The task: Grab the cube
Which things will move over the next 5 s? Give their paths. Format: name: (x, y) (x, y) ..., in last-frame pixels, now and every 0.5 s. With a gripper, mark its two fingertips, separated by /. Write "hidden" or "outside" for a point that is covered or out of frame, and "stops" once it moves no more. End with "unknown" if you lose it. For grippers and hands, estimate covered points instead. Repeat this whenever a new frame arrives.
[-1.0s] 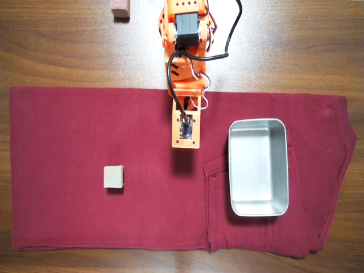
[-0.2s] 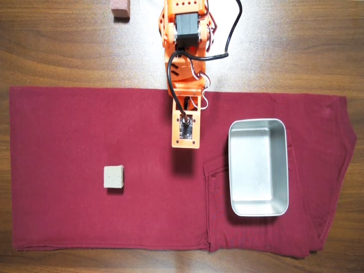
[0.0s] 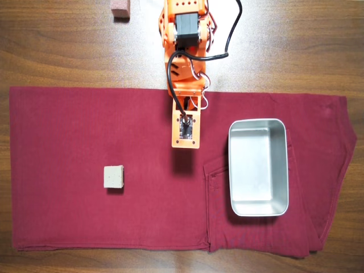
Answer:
beige cube: (114, 177) (114, 177) (114, 177) (114, 177) (113, 177) (113, 177) hidden hidden (259, 178) hidden hidden
orange gripper: (184, 131)/(189, 131) (185, 131)/(191, 131) (104, 170)/(132, 184) (103, 177)/(130, 189) (103, 179)/(128, 191) (116, 176)/(139, 186) (178, 160)/(204, 161) (231, 152)/(258, 146) (245, 178)/(270, 172) (248, 191)/(297, 181) (235, 192)/(253, 187)

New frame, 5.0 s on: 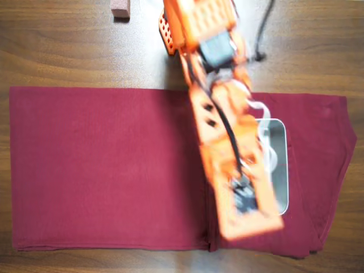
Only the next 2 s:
orange gripper: (234, 192)/(249, 188) (188, 142)/(195, 142) (184, 131)/(190, 131) stops

